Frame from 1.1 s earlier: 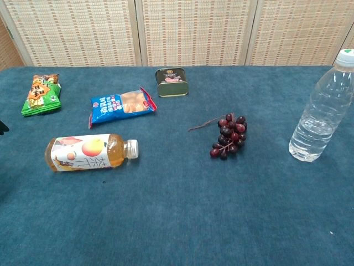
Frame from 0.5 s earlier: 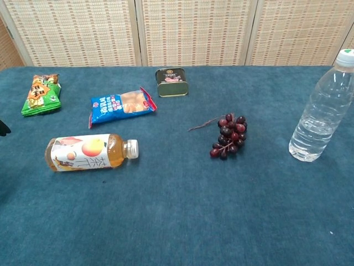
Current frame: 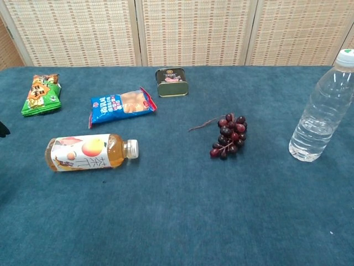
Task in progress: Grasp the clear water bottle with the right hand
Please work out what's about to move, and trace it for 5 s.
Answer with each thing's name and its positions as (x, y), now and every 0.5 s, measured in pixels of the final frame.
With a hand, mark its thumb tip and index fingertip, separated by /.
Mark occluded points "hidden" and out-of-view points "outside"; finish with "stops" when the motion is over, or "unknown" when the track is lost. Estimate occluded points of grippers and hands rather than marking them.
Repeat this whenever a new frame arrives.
clear water bottle: (324, 108) (324, 108) (323, 109) (330, 75) (346, 92) (325, 99) (335, 109) (329, 108) (333, 95) (348, 80) (340, 88)
left robot hand: (3, 136)/(9, 133) (3, 140)/(9, 134) (3, 141)/(11, 136) (5, 143)/(12, 138) (6, 144)/(13, 139) stops
right robot hand: outside (334, 121)/(331, 68) (310, 109)/(307, 94) (318, 75)/(316, 56) (330, 102)/(326, 83) (309, 106)/(302, 88) (316, 122)/(311, 102) (316, 117)/(308, 97) (324, 94)/(319, 77) (339, 81)/(338, 62) (332, 89)/(327, 72)

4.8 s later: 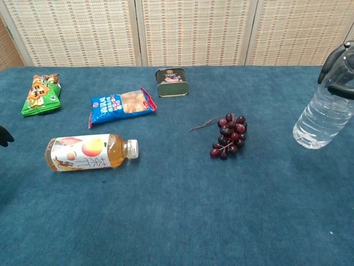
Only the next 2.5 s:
clear water bottle: (332, 92) (351, 82) (339, 85) (343, 105) (339, 94) (326, 106)
right robot hand: (330, 88)/(323, 73) (336, 90)/(334, 70) (327, 88)/(325, 69) (327, 112)/(325, 94) (329, 97)/(325, 78) (315, 108)/(313, 93)

